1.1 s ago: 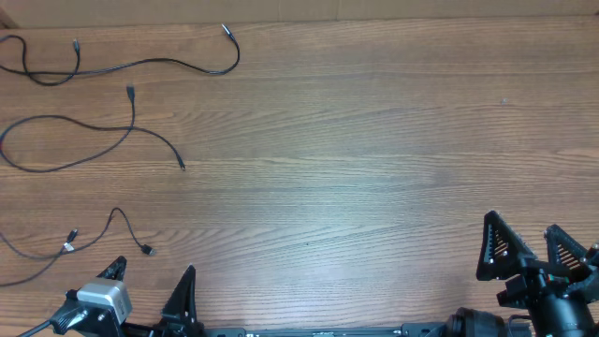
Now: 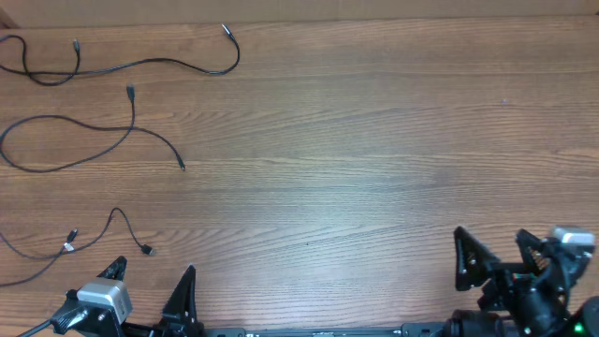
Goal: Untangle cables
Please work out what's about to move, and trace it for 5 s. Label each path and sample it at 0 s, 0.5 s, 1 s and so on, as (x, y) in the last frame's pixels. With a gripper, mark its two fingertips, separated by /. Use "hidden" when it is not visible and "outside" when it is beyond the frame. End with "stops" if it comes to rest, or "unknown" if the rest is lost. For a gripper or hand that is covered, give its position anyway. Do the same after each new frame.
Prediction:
robot's left gripper: (128, 256)/(192, 264) (128, 256)/(192, 264) (128, 256)/(192, 264) (129, 256)/(192, 264) (129, 256)/(192, 264) (128, 256)/(192, 264) (128, 256)/(192, 264) (129, 256)/(192, 264) (129, 256)/(192, 264) (160, 203)/(216, 211) (160, 185)/(216, 195)
robot's right gripper: (461, 231)/(517, 231) (438, 207)/(494, 194) (427, 191)/(481, 177) (422, 191)/(474, 176) (418, 195)/(468, 182) (426, 191)/(477, 183) stops

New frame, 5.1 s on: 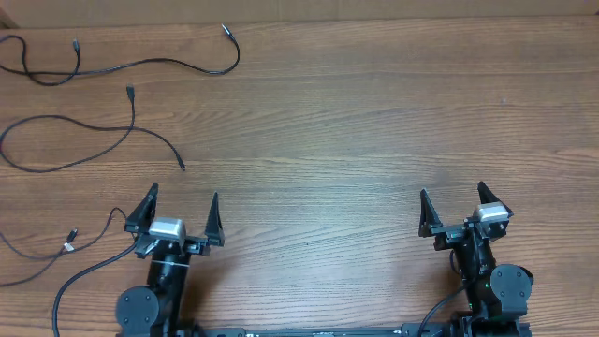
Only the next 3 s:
robot's left gripper: (158, 184)/(214, 192) (157, 199)/(207, 196) stops

